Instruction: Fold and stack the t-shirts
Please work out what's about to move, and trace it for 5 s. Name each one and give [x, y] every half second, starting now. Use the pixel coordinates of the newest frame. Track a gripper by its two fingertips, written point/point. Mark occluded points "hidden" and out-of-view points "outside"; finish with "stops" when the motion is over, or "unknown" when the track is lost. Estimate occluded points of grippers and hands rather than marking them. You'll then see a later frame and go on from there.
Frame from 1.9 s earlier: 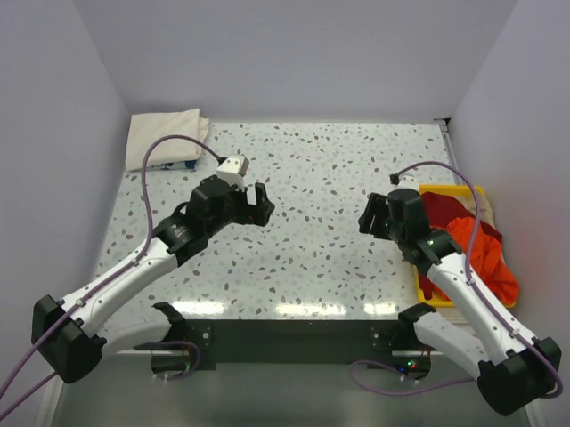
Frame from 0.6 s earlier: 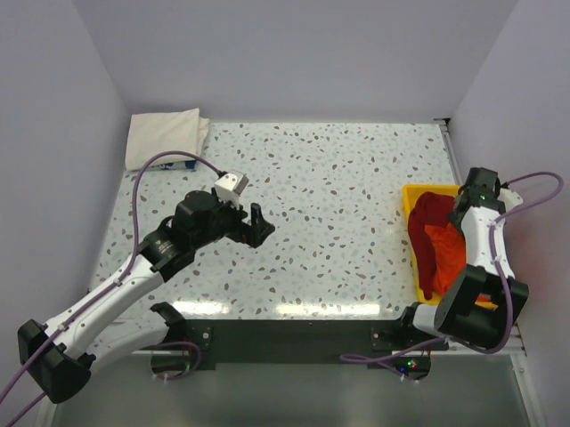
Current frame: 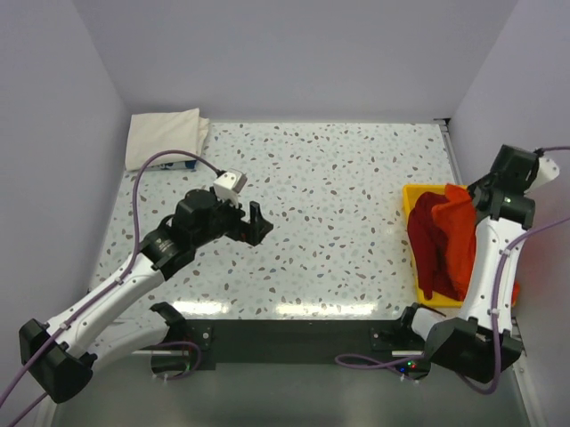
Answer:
orange t-shirt: [468, 242] [421, 150] [275, 156] [276, 193] [278, 210] [278, 210] [280, 207] [286, 207] [264, 197] [275, 156] [276, 146]
robot's left gripper: [246, 214]/[272, 225] [234, 207]/[261, 215] [230, 208]/[257, 213] [228, 230]/[252, 228] [236, 255]/[257, 254] [241, 255]/[255, 255] [250, 242]/[250, 242] [228, 190]/[228, 190] [176, 116]/[176, 116] [172, 75]/[172, 75] [147, 54]/[147, 54]
robot's right gripper: [482, 193]/[482, 193] [434, 85]/[434, 85] [304, 99]/[304, 99] [332, 159]/[344, 163] [315, 232]/[327, 234] [305, 233]/[316, 235] [299, 233]/[306, 235] [330, 213]/[330, 213] [393, 160]/[393, 160] [389, 132]/[389, 132] [414, 119]/[414, 119]

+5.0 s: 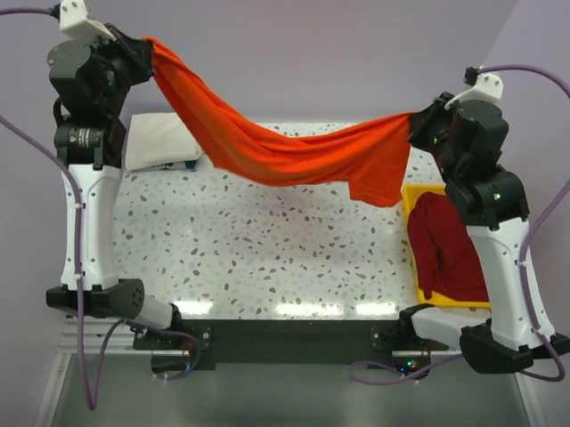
orange t-shirt: [276, 146] [270, 231] [270, 232] [270, 232] [270, 232] [272, 226] [272, 227] [276, 223] [290, 209] [280, 168] [286, 136]
robot's left gripper: [153, 43]/[153, 43] [198, 202]/[211, 193] [188, 250]/[199, 240] [184, 272]/[195, 260] [194, 279]/[200, 271] [189, 244]/[189, 244] [182, 222]/[182, 222] [186, 217]/[186, 217] [167, 161]/[167, 161] [145, 86]/[145, 86] [181, 54]/[181, 54]
robot's right gripper: [412, 115]/[412, 115] [353, 214]/[368, 218] [352, 231]/[366, 237] [352, 233]/[366, 238] [351, 234]/[365, 239] [354, 234]/[368, 240] [358, 239]/[371, 245] [358, 245]/[358, 245] [383, 168]/[383, 168] [434, 84]/[434, 84] [371, 33]/[371, 33]

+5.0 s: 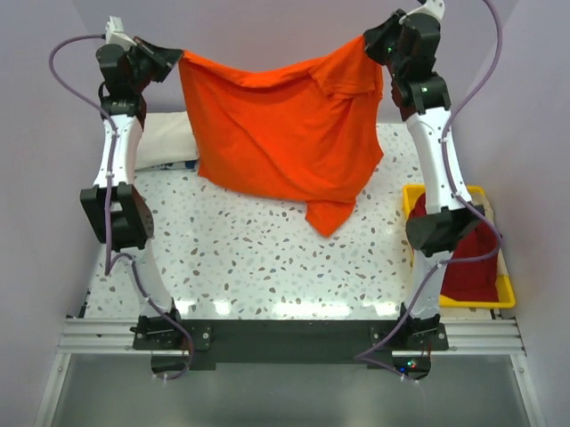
orange t-shirt: [287, 133] [297, 98] [304, 178] [297, 184] stops
robot's left gripper: [180, 50]/[180, 50] [171, 84]/[171, 84] [205, 216]/[205, 216] [192, 216]/[192, 216] [196, 222]/[197, 222] [198, 225]/[199, 224] [198, 225]/[199, 224] [198, 224]/[198, 223] [196, 223]/[197, 223] [181, 225]/[188, 219] [189, 240]/[196, 235]
robot's right gripper: [370, 30]/[370, 30] [392, 95]/[392, 95] [362, 239]/[362, 239] [370, 244]/[374, 247] [388, 242]/[399, 250] [398, 239]/[408, 247] [374, 245]/[386, 251] [351, 263]/[363, 267] [352, 265]/[352, 265] [362, 266]/[362, 266] [363, 259]/[363, 259]

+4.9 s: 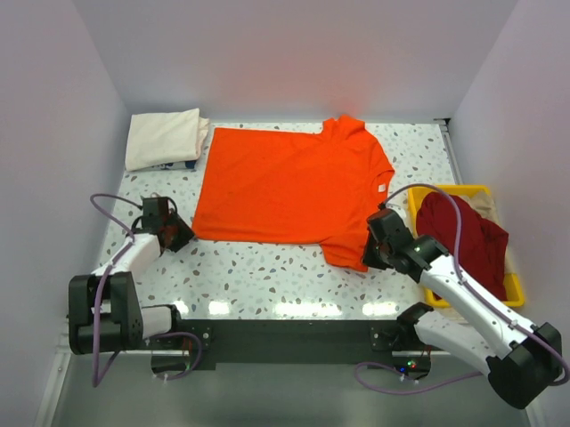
robot's left gripper: [188, 241]/[195, 235] [191, 235]/[191, 235] [186, 223]/[186, 223] [187, 224]/[187, 224] [189, 218]/[189, 218] [190, 217]/[190, 217] [188, 216]/[188, 216] [187, 216]/[187, 216] [188, 216]/[188, 216] [189, 222]/[189, 222] [189, 223]/[189, 223]
robot's right gripper: [363, 259]/[363, 259] [362, 252]/[362, 252] [349, 256]/[350, 256] [319, 271]/[321, 271] [365, 228]/[375, 233] [377, 237]/[378, 237] [387, 223]/[387, 223] [382, 243]/[393, 247] [375, 243]/[379, 245] [385, 246]/[385, 246] [361, 247]/[368, 249]

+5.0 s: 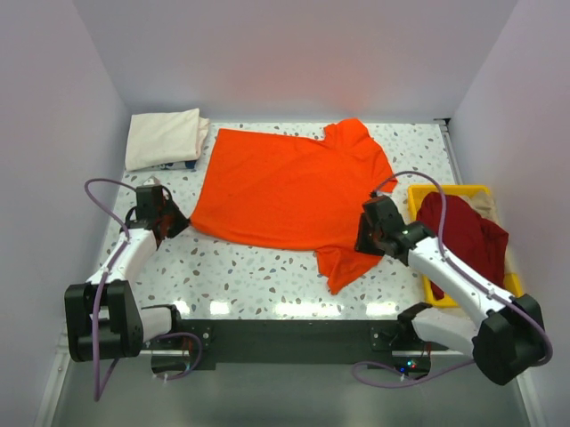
orange t-shirt: [299, 193] [299, 193] [299, 193] [300, 192] [300, 193] [300, 193] [300, 193] [301, 197] [306, 207] [305, 200] [305, 195]
robot's left gripper: [189, 223]/[189, 223] [190, 223]/[190, 223] [191, 228]/[191, 228] [193, 228]/[193, 228] [194, 229]/[194, 229] [196, 229]/[196, 229] [197, 228]/[197, 228] [194, 231]/[194, 231] [186, 234]/[186, 234] [203, 203]/[203, 203] [205, 200]/[205, 200]
robot's right gripper: [356, 246]/[364, 248] [317, 263]/[324, 261] [320, 267]/[324, 265] [326, 252]/[326, 252] [308, 263]/[323, 260] [348, 275]/[363, 278] [341, 275]/[352, 279] [366, 272]/[366, 272] [376, 275]/[376, 275] [363, 235]/[363, 235] [372, 215]/[372, 215]

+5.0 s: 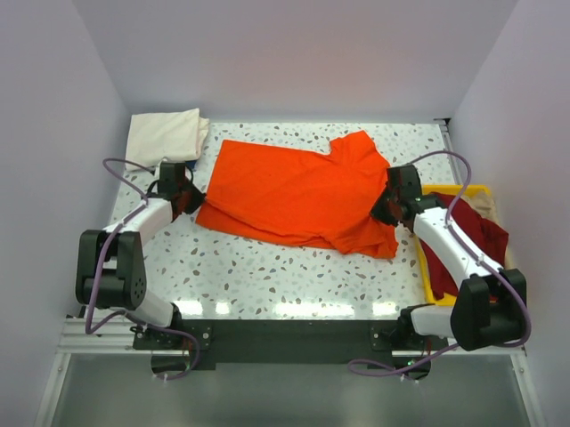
robot's left gripper: [205, 200]/[205, 200] [201, 197]/[201, 197] [204, 193]/[204, 193] [205, 193]/[205, 193] [205, 189]/[205, 189] [205, 191]/[205, 191] [205, 190]/[205, 190] [207, 190]/[209, 187] [187, 198]/[196, 187] [199, 220]/[207, 210] [198, 217]/[198, 217]
robot's right gripper: [373, 214]/[373, 214] [379, 217]/[379, 217] [382, 217]/[382, 217] [381, 218]/[381, 218] [379, 218]/[379, 218] [380, 208]/[380, 208] [382, 207]/[382, 207] [380, 211]/[381, 212] [366, 200]/[383, 211] [358, 219]/[375, 229] [356, 222]/[374, 232]

